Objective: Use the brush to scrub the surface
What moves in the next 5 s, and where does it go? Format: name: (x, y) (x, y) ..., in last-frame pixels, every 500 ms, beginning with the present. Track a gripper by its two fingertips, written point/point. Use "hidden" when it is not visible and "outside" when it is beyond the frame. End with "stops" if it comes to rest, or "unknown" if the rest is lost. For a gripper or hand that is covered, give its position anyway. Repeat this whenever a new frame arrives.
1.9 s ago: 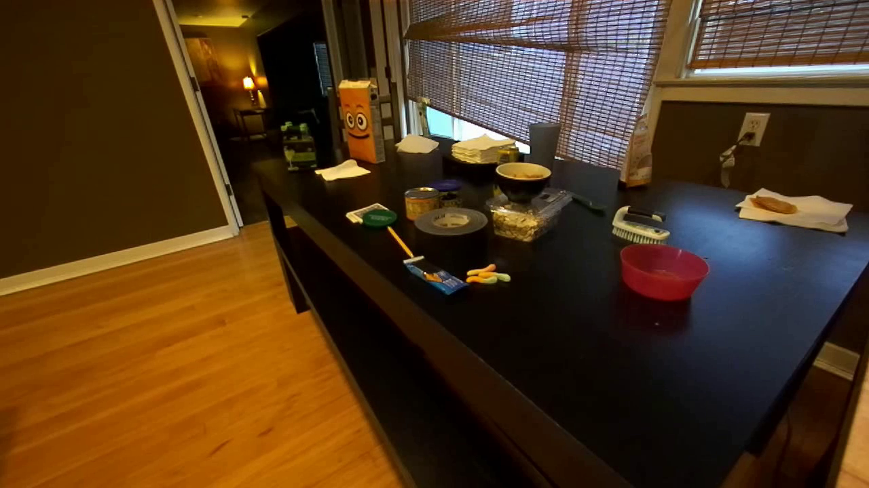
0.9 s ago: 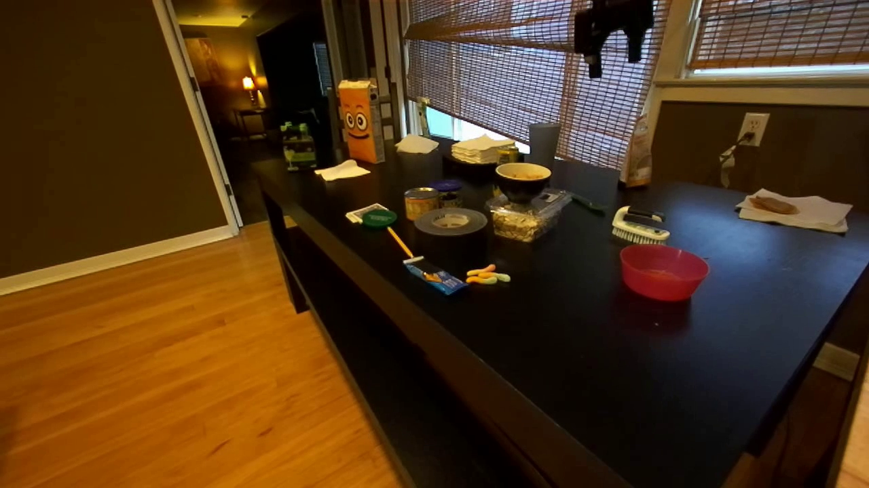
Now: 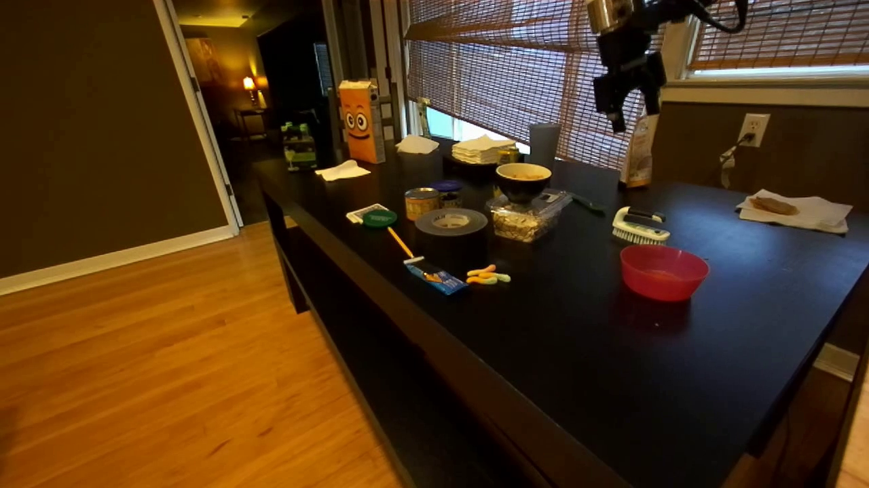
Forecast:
white scrub brush with black handle: (639, 226) (639, 226) (639, 226) (639, 226) (639, 226) (642, 221) (645, 214) (632, 200) (603, 179) (592, 172) (602, 182)
gripper: (652, 113)/(621, 130) (659, 150)/(638, 166) (654, 165)/(634, 181) (648, 187)/(634, 198) (645, 200)/(638, 206) (649, 201)/(636, 211) (651, 206)/(646, 210) (654, 160)/(648, 163) (616, 139)/(608, 141) (599, 155)/(590, 158) (613, 165)/(604, 169)

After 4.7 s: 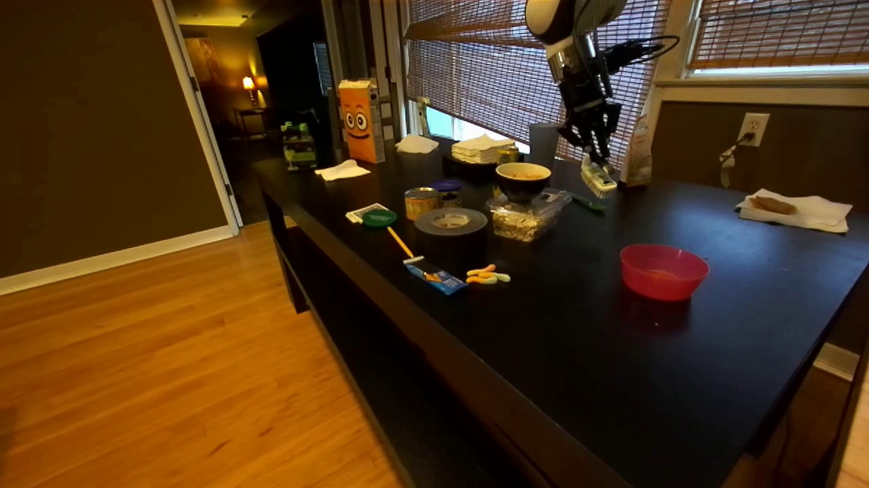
white scrub brush with black handle: (597, 176) (605, 187) (596, 198) (597, 208) (593, 210) (580, 208) (561, 204) (560, 199) (575, 197) (588, 201) (582, 207)
gripper: (607, 158)/(598, 162) (612, 167)/(604, 171) (604, 180)/(596, 184) (604, 190)/(597, 194) (598, 194)/(591, 198) (588, 192)/(581, 195) (565, 189)/(558, 191) (561, 183)/(554, 185) (581, 180)/(574, 183) (596, 184)/(590, 188) (589, 189)/(583, 192)

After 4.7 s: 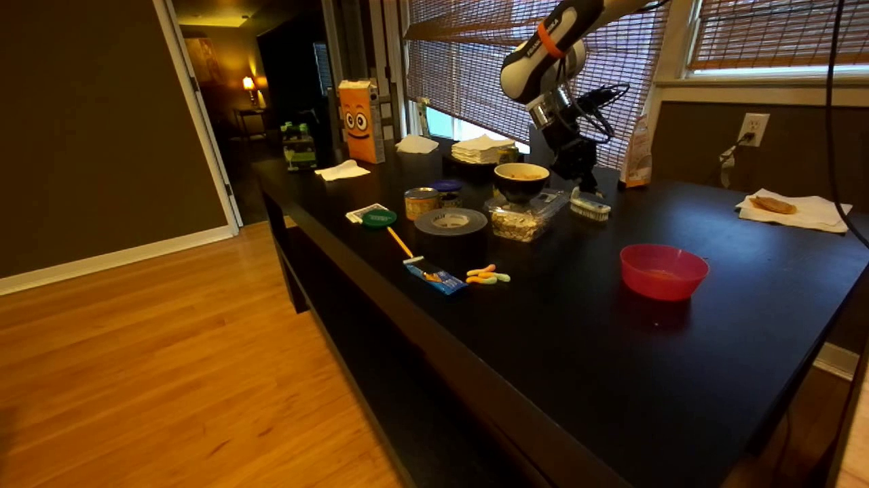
white scrub brush with black handle: (589, 205) (575, 209) (565, 205) (571, 197) (577, 198) (584, 200) (592, 201) (602, 201) (612, 201) (632, 206) (654, 213)
gripper: (594, 187)/(588, 191) (581, 189)/(575, 193) (572, 188)/(565, 191) (576, 182)/(568, 184) (597, 178)/(590, 182) (596, 181)/(590, 186) (584, 185)/(580, 189) (587, 185)/(581, 189) (618, 182)/(613, 186) (658, 187)/(653, 190) (686, 185)/(681, 188)

